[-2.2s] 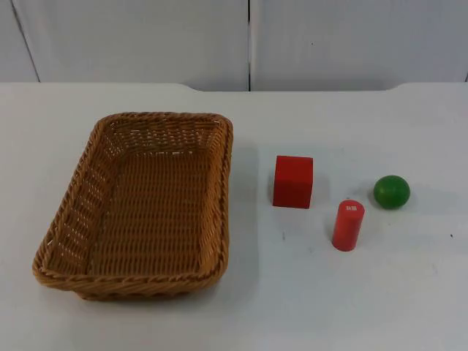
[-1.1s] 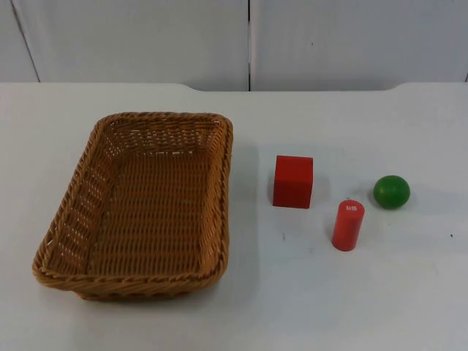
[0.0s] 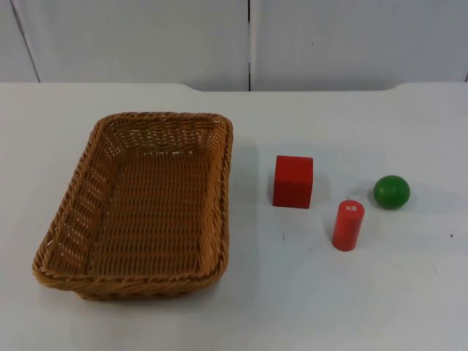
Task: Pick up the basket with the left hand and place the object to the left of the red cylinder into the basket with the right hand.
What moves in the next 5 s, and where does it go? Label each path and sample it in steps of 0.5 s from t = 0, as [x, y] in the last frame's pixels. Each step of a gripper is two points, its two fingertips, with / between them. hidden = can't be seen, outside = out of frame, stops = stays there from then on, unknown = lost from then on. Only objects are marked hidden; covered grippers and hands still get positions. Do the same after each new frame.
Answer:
robot's left gripper: outside outside outside outside outside/[13, 150] outside/[46, 164] [9, 186]/[77, 176] [40, 197]/[99, 189] [61, 204]/[119, 198] [62, 214]/[120, 208] [69, 213]/[111, 209]

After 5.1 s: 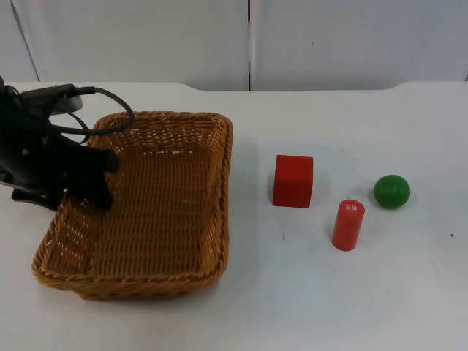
brown wicker basket: [142, 207] [144, 200] [146, 192] [142, 143] [132, 173] [122, 181] [118, 184] [118, 184] [118, 184] [119, 184] [121, 181]
robot's left gripper: [71, 213]/[108, 209] [94, 212]/[101, 210] [97, 193]/[105, 190] [86, 139]/[94, 136] [69, 161]/[78, 157] [51, 173]/[60, 170] [51, 172]/[60, 169] stops
robot's right gripper: outside outside outside outside outside outside outside outside outside [462, 68]/outside [390, 131]/[426, 106]

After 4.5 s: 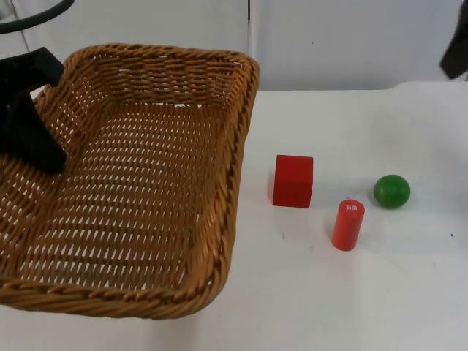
brown wicker basket: [119, 184] [121, 181] [123, 178] [124, 175] [124, 175] [124, 175] [124, 175] [123, 175] [121, 180] stops
red cube: [293, 181] [293, 181] [293, 181] [293, 181] [293, 181] [295, 180] [297, 177] [311, 88] [348, 26] [369, 1] [376, 3]
robot's right gripper: [462, 68]/outside [390, 131]/[426, 106] [321, 138]/[345, 105] [282, 174]/[298, 136] [280, 194]/[294, 157] [282, 190]/[292, 161] [284, 189]/[291, 168] [297, 89]/[307, 66] outside outside outside

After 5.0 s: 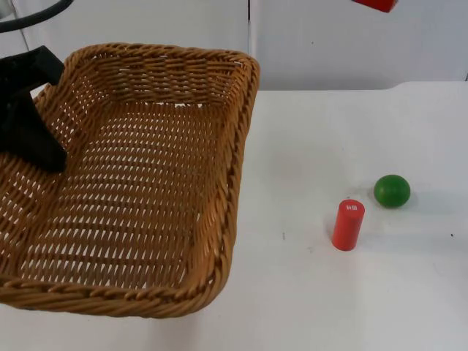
brown wicker basket: [119, 183] [119, 183] [119, 183] [119, 183] [119, 185] [117, 192] stops
red cube: [376, 3] [309, 4] [260, 36] [211, 68] [174, 100] [178, 127] stops
robot's right gripper: outside outside [166, 30]/[189, 6] [150, 71]/[174, 50] [148, 98]/[170, 77] [145, 105]/[172, 79] [151, 78]/[179, 51] outside outside outside outside

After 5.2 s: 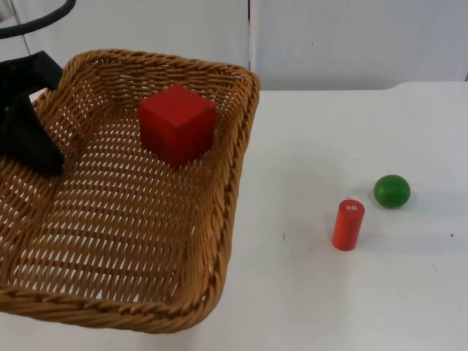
brown wicker basket: [115, 194] [122, 193] [128, 193] [135, 194] [142, 196] [149, 197] stops
red cube: [177, 126] [180, 131] [183, 136] [186, 142] [189, 149] [192, 156] [193, 158] stops
robot's left gripper: [51, 173]/[60, 170] [50, 167]/[59, 164] [56, 169]/[64, 167] [86, 193]/[93, 190] [101, 188]/[108, 186] [107, 196]/[113, 194] [105, 196]/[112, 194] [91, 198]/[126, 187] [31, 136]/[94, 133] outside/[63, 55] outside/[35, 47]

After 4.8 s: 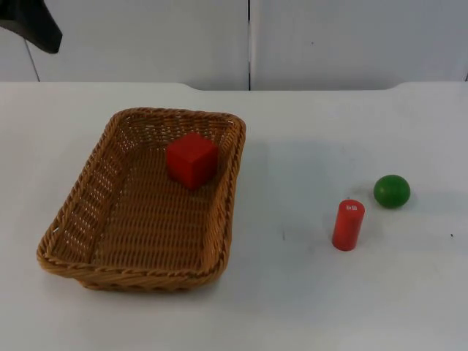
robot's left gripper: outside/[46, 43] outside/[16, 27] outside outside outside outside outside outside outside outside outside

